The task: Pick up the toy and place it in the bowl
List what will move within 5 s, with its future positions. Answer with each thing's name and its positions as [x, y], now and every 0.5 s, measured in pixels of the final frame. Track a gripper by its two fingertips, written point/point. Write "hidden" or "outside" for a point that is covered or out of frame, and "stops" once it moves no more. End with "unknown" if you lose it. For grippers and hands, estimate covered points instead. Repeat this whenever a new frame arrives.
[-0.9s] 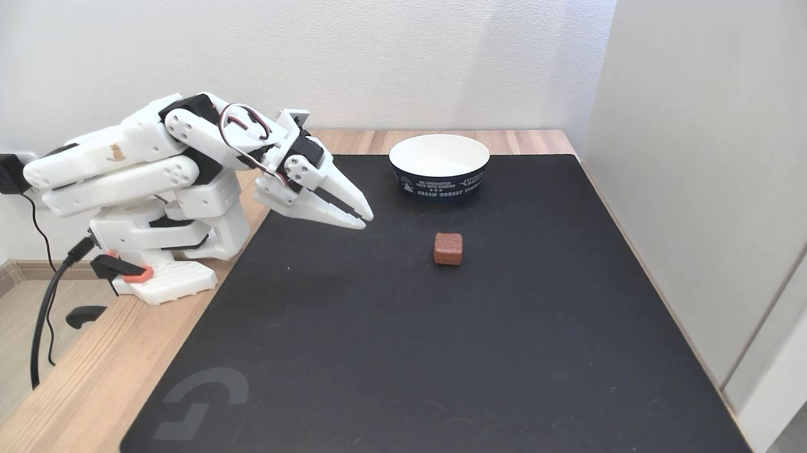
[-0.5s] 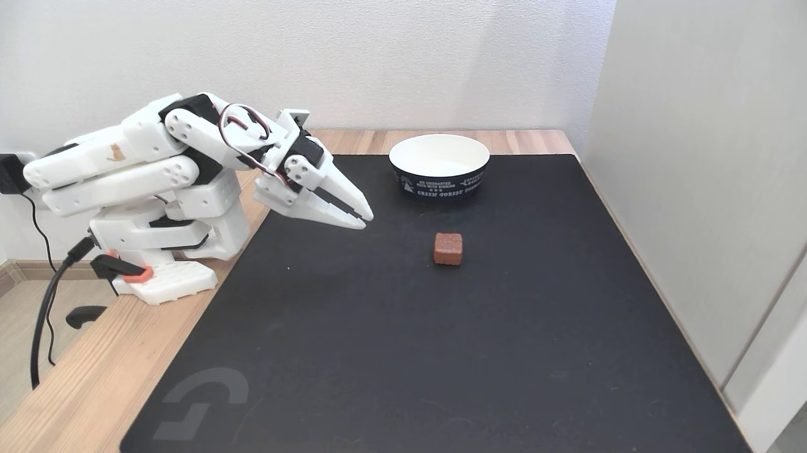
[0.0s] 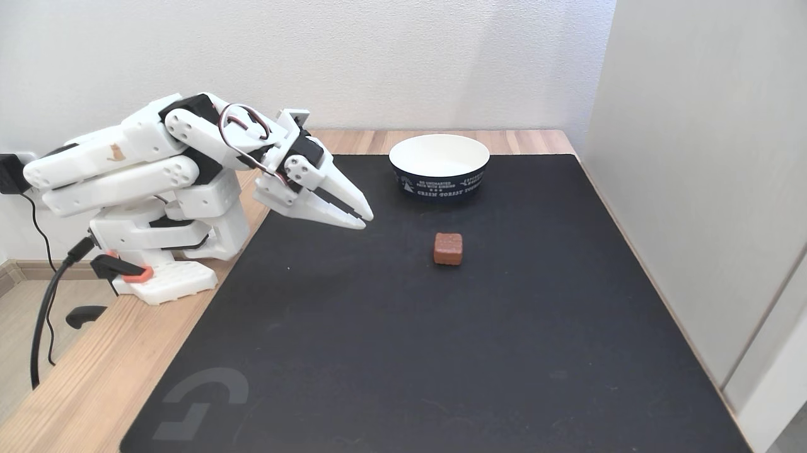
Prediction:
small brown toy cube: [448, 249] [448, 249] [448, 249] [448, 249] [448, 249] [448, 249] [448, 249] [448, 249] [443, 248] [468, 170] [451, 149]
gripper: [367, 227]/[367, 226] [369, 228]/[374, 221] [390, 193]/[398, 177] [368, 222]/[398, 184] [359, 213]/[402, 185] [390, 230]/[444, 224] [415, 242]/[469, 246] [419, 261]/[470, 268] [424, 258]/[432, 259] [458, 178]/[465, 176] [446, 101]/[450, 97]

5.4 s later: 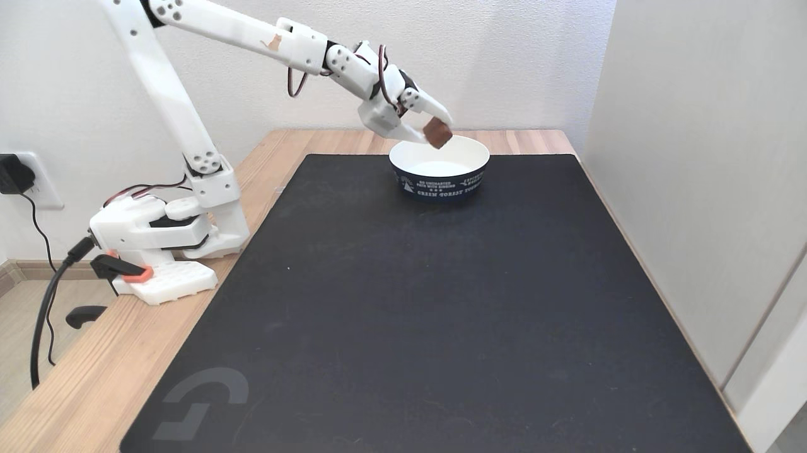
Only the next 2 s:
small brown toy cube: [438, 132] [454, 172] [463, 175] stops
gripper: [436, 141]/[440, 137] [435, 150]/[454, 133] [431, 129]/[431, 129] [393, 200]/[393, 200] [366, 233]/[366, 233]

